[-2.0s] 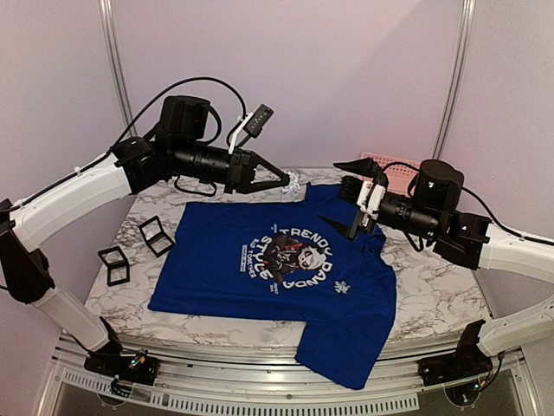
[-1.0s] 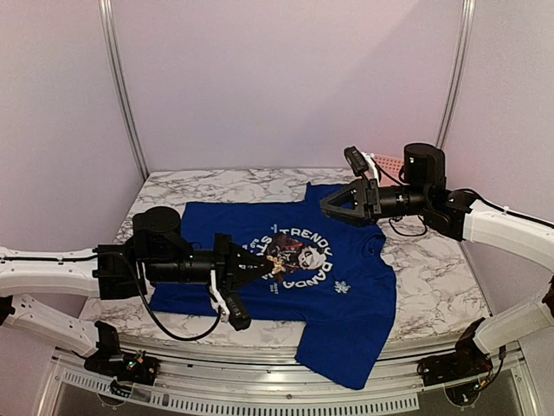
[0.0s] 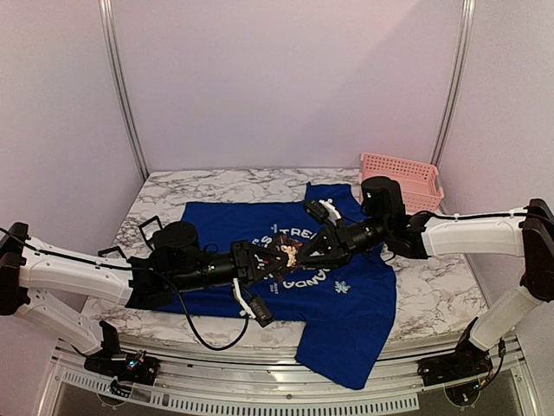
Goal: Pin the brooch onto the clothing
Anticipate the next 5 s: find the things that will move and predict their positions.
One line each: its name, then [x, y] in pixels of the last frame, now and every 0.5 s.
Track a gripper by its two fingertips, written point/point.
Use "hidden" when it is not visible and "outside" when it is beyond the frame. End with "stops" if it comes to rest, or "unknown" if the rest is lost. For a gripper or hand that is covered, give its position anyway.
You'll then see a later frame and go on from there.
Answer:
sparkly gold brooch: [290, 256] [289, 255] [289, 255] [299, 269] [319, 294] [335, 317] [334, 314] [330, 308] stops
robot's left gripper: [288, 258]/[288, 258] [288, 259]/[288, 259] [288, 260]/[288, 260] [291, 257]/[285, 264] [303, 223]/[299, 255] [308, 269]/[306, 282] [314, 279]/[313, 288] [314, 284]/[313, 293] [313, 285]/[312, 298] [314, 289]/[313, 301] [313, 294]/[313, 294]
robot's right gripper: [297, 259]/[298, 264] [293, 262]/[293, 264] [291, 262]/[291, 264] [291, 263]/[291, 263] [326, 300]/[326, 301] [342, 317]/[343, 317] [339, 314]/[339, 314] [335, 310]/[335, 310] stops

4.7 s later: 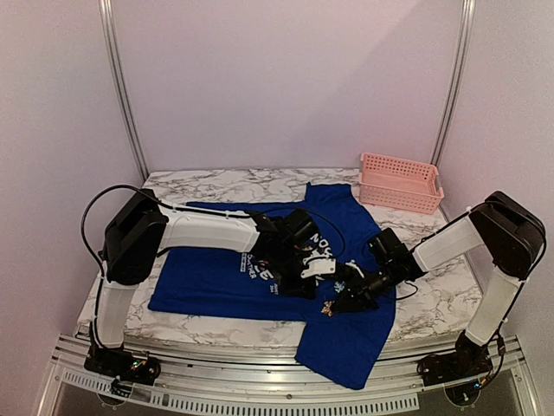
sparkly gold brooch: [328, 308] [327, 305] [327, 302] [326, 299] [325, 296] [324, 294] [323, 293] [322, 297] [320, 301] [314, 301] [309, 299]
robot's left gripper: [314, 291]/[313, 299] [313, 294]/[313, 294] [313, 293]/[313, 293] [314, 293]/[314, 293] [317, 291]/[317, 291] [318, 293]/[318, 293] [314, 292]/[314, 292] [312, 292]/[312, 292] [311, 294]/[311, 294] [308, 292]/[308, 292] [315, 281]/[315, 281]
robot's right gripper: [333, 309]/[333, 309] [331, 306]/[331, 307] [327, 303]/[328, 303] [332, 299]/[332, 300] [332, 295]/[332, 296] [330, 285]/[330, 285] [325, 290]/[325, 290] [326, 296]/[326, 297] [323, 300]/[323, 300] [318, 300]/[319, 301] [313, 307]/[313, 308]

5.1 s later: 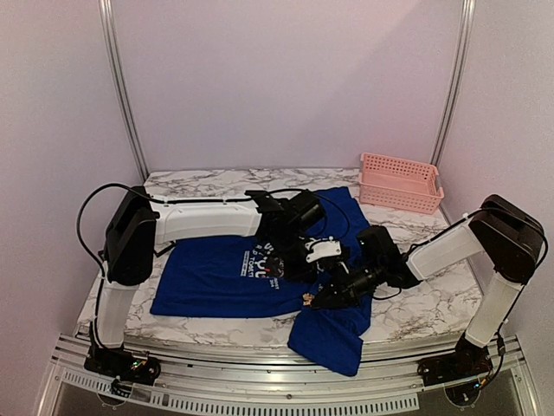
sparkly gold brooch: [308, 299] [313, 296] [316, 296] [317, 299] [319, 301] [325, 301] [332, 301] [328, 289] [324, 262] [325, 220] [323, 211]
robot's left gripper: [314, 282]/[314, 282] [314, 283]/[314, 283] [305, 281]/[305, 281] [301, 283]/[301, 283] [305, 280]/[305, 280] [309, 274]/[309, 274] [300, 275]/[300, 282] [277, 271]/[270, 290] [289, 268]/[289, 286] [285, 258]/[288, 280] [283, 223]/[288, 248]
robot's right gripper: [312, 306]/[312, 307] [316, 306]/[317, 306] [321, 303]/[321, 303] [321, 302]/[321, 303] [324, 307]/[324, 308] [329, 312]/[329, 312] [338, 309]/[338, 309] [333, 294]/[333, 294] [324, 275]/[324, 275] [327, 219]/[327, 219] [321, 213]/[322, 212]

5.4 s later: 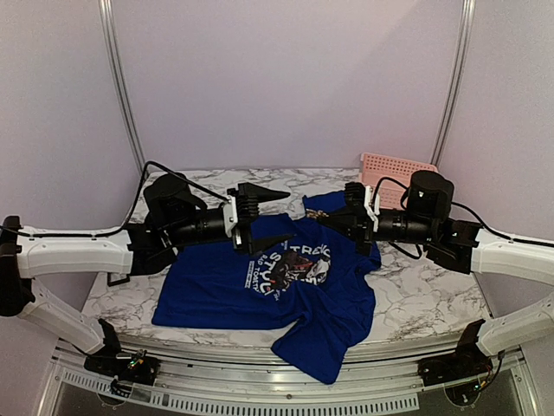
sparkly gold brooch: [317, 214] [316, 215] [316, 217] [315, 222] [315, 230] [316, 228] [316, 217] [316, 206] [315, 204] stops
robot's left gripper: [290, 197]/[296, 235] [304, 212]/[306, 251] [310, 212]/[312, 249] [313, 226]/[313, 256] [313, 238]/[311, 261] [312, 238]/[310, 260] [304, 246]/[302, 264] [304, 198]/[307, 217] [309, 202]/[309, 210] [307, 200]/[307, 207] [307, 193]/[307, 203]
robot's right gripper: [317, 220]/[317, 220] [316, 221]/[317, 220] [316, 222]/[316, 222] [315, 227]/[315, 226] [315, 234]/[316, 234] [318, 233]/[318, 232] [321, 222]/[321, 222] [317, 214]/[317, 213] stops

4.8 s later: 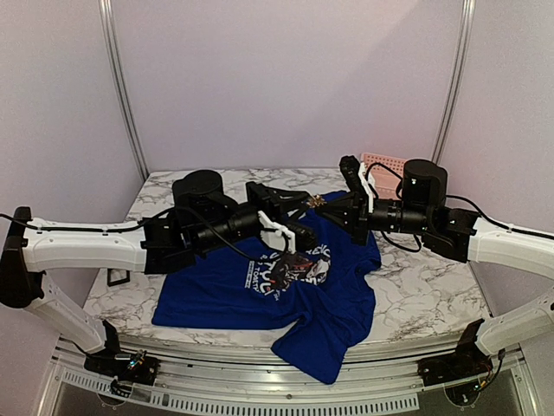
sparkly gold brooch: [316, 201] [316, 202] [316, 204] [315, 205] [313, 200] [310, 196] [310, 194] [309, 194] [308, 192] [310, 195] [313, 204]
robot's left gripper: [306, 194]/[306, 203] [308, 193]/[307, 204] [307, 183]/[307, 194] [306, 195]/[306, 195] [305, 194]/[305, 194] [303, 196]/[303, 196] [304, 199]/[304, 199] [306, 202]/[306, 202] [310, 202]/[310, 202] [316, 210]/[316, 210] [319, 218]/[319, 218]
robot's right gripper: [315, 211]/[315, 210] [315, 211]/[315, 210] [315, 213]/[315, 212] [316, 215]/[316, 214] [315, 207]/[315, 206] [311, 203]/[311, 203] [309, 203]/[309, 202] [309, 204]/[309, 204] [307, 200]/[307, 200] [307, 205]/[307, 205] [310, 213]/[310, 212]

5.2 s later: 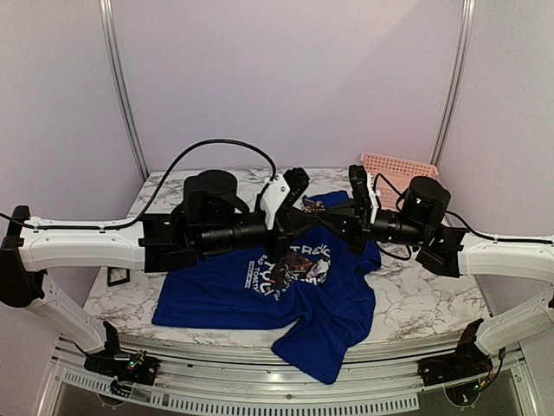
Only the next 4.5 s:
sparkly gold brooch: [313, 207] [315, 212] [315, 215] [316, 215] [317, 215] [307, 217] [293, 228] [293, 232] [291, 228] [287, 234]
robot's left gripper: [318, 221]/[318, 221] [316, 226]/[316, 226] [317, 229]/[317, 229] [308, 249]/[310, 259] [286, 240]/[289, 260] [278, 208]/[285, 243] [284, 228]/[286, 240] [287, 234]/[288, 237] stops
robot's right gripper: [310, 217]/[310, 216] [311, 223]/[311, 222] [311, 226]/[311, 225] [316, 221]/[316, 221] [315, 220]/[315, 219] [303, 228]/[303, 227] [293, 239]/[293, 238] [291, 243]/[291, 242] [288, 236]/[288, 223] [288, 238]/[287, 221]

